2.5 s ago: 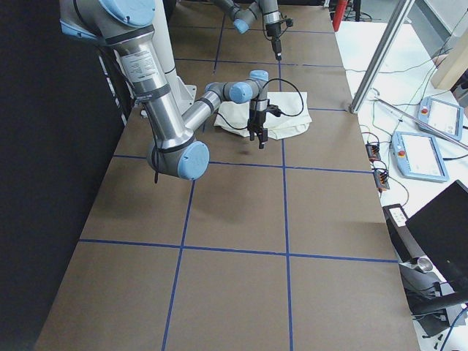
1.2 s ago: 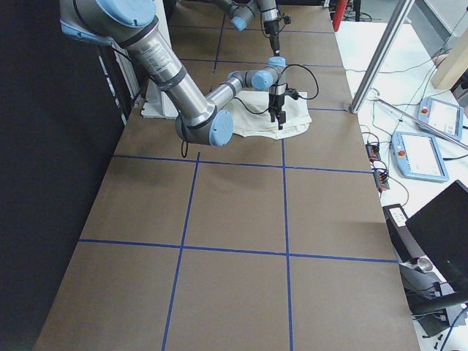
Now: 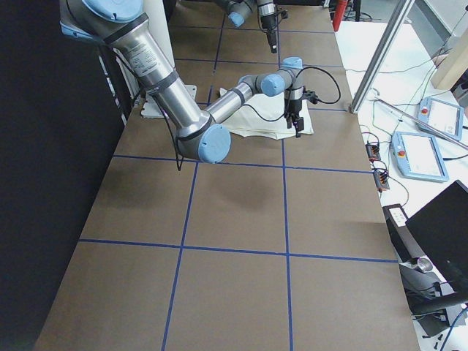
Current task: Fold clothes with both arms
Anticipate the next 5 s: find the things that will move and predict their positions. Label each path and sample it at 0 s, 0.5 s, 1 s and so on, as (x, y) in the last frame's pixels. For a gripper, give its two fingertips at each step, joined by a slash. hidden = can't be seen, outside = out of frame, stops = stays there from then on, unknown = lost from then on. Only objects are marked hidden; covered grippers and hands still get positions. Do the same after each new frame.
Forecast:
robot's right gripper: (284, 125)/(290, 134) (252, 109)/(247, 120) (230, 110)/(220, 118) (223, 113)/(214, 119) (226, 118)/(218, 123) (225, 121)/(217, 126) (225, 122)/(217, 126) (224, 122)/(218, 126) (225, 122)/(220, 125) (224, 123)/(221, 125) (221, 120)/(220, 121)

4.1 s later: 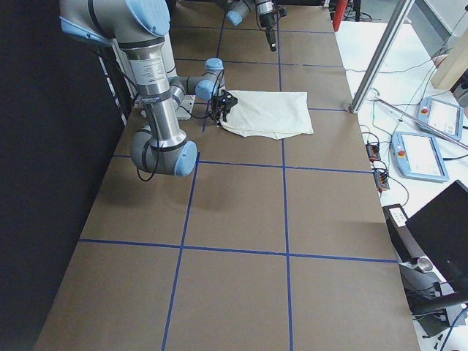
cream folded garment: (265, 114) (265, 114) (264, 114) (263, 115) (263, 115) (263, 115) (263, 115) (263, 115) (261, 115) (251, 115) (245, 115)
robot's left gripper: (273, 51)/(274, 52) (273, 50)/(274, 51) (268, 55)/(270, 56) (240, 78)/(243, 79) (224, 86)/(227, 89) (218, 88)/(220, 91) (216, 90)/(218, 92) (214, 91)/(215, 93) (217, 87)/(217, 87) (213, 78)/(213, 78) (208, 70)/(208, 70)
robot's right gripper: (225, 122)/(220, 125) (223, 123)/(222, 124) (221, 120)/(220, 120) (219, 118)/(218, 119) (220, 118)/(219, 119) (220, 118)/(219, 118) (220, 117)/(219, 118) (220, 118)/(219, 118) (219, 117)/(219, 118) (211, 103)/(210, 104) (203, 101)/(202, 101)

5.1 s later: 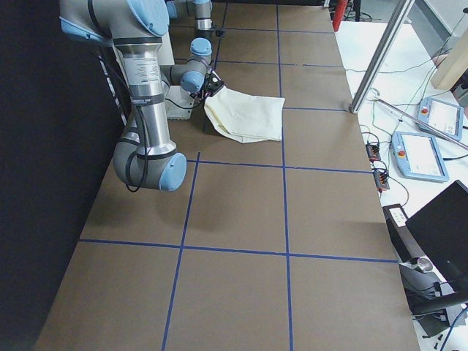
cream folded garment: (244, 114) (249, 116) (254, 118) (259, 120) (263, 120) (267, 121) stops
robot's left gripper: (209, 69)/(209, 69) (229, 73)/(229, 73) (247, 81)/(247, 81) (260, 87)/(260, 87) (270, 89)/(270, 89) (275, 90)/(275, 90) (284, 83)/(287, 84) (276, 76)/(278, 77) (269, 57)/(269, 57) (276, 24)/(276, 24) outside
robot's right gripper: (202, 101)/(202, 102) (217, 106)/(216, 107) (240, 113)/(239, 113) (259, 119)/(258, 120) (272, 122)/(271, 122) (280, 124)/(279, 125) (297, 113)/(291, 122) (291, 113)/(285, 122) (284, 128)/(279, 139) (275, 169)/(272, 182) (260, 197)/(259, 220)

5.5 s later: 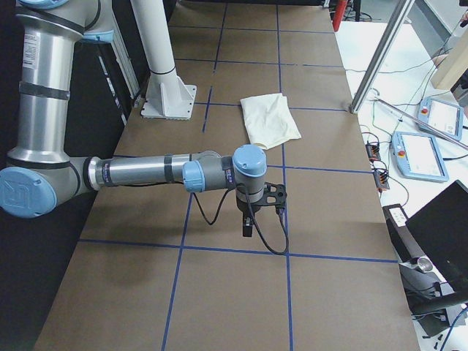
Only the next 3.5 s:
robot's right gripper: (251, 209)/(249, 233) (251, 209)/(250, 233) (251, 207)/(250, 231) (254, 198)/(255, 221) (258, 195)/(260, 218) (256, 199)/(257, 223) (253, 203)/(252, 227) (246, 209)/(244, 233)

